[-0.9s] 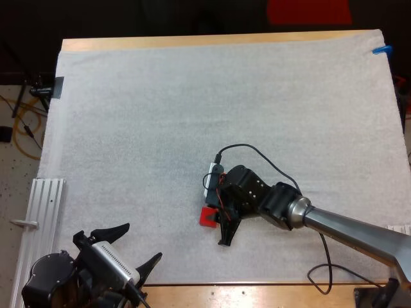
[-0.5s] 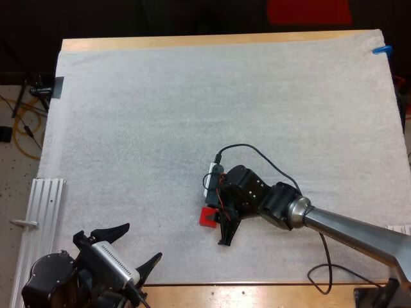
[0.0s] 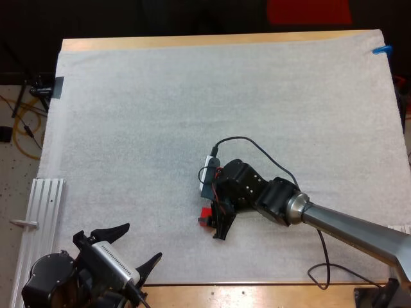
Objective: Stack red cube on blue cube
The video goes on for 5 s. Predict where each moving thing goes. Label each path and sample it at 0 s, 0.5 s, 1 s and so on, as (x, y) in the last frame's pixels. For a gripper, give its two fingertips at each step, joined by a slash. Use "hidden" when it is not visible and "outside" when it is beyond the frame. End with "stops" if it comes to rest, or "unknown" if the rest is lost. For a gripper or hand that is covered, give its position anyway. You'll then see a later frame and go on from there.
red cube: (208, 217) (208, 217) (209, 208) (209, 200) (210, 192) (216, 184) (218, 182) stops
robot's left gripper: (127, 231)/(157, 255) (127, 231)/(157, 255) (127, 231)/(157, 255) (127, 231)/(157, 255) (127, 231)/(157, 255) (127, 231)/(157, 255) (127, 231)/(157, 255) (127, 231)/(157, 255) (127, 231)/(157, 255) (123, 212)/(155, 233) (125, 167)/(159, 181)
robot's right gripper: (204, 216)/(203, 186) (206, 222)/(204, 192) (207, 223)/(205, 201) (208, 219)/(207, 203) (210, 193)/(212, 175) (213, 184)/(217, 167) (216, 187)/(220, 171) (214, 189)/(219, 168) (216, 182)/(222, 160) (241, 147)/(255, 127) (331, 107)/(355, 93)

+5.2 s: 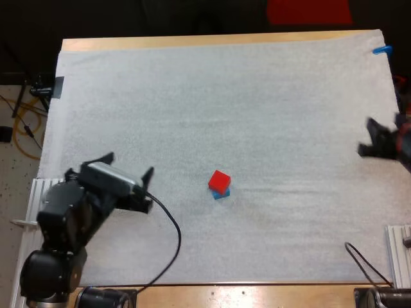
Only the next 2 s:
robot's left gripper: (115, 157)/(151, 167) (77, 173)/(117, 178) (83, 220)/(124, 231) (90, 222)/(129, 232) (100, 215)/(136, 222)
robot's right gripper: (369, 122)/(396, 111) (379, 178)/(408, 167) (376, 215)/(406, 204) (369, 222)/(397, 211) (367, 222)/(394, 211)

